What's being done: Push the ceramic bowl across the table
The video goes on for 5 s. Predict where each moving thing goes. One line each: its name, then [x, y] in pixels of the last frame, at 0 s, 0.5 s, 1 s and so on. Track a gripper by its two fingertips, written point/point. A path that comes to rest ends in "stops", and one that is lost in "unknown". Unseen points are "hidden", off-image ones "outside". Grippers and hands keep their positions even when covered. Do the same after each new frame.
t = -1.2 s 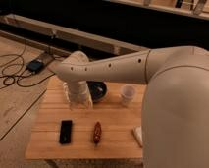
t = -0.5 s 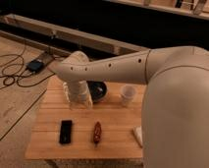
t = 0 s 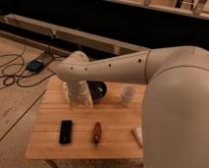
dark ceramic bowl: [92, 91] [92, 91] [92, 91] [92, 91] [92, 91] [92, 91] [92, 92] [92, 93] [91, 99] [89, 105] [90, 107]
robot's right gripper: [74, 109]/[94, 107] [74, 109]/[94, 107] [74, 109]/[94, 107] [78, 107]/[96, 104] [83, 102]/[100, 98] [86, 98]/[101, 95] [87, 98]/[102, 96] [88, 102]/[103, 101] [85, 107]/[101, 106] [82, 115]/[99, 114] [83, 116]/[100, 115]

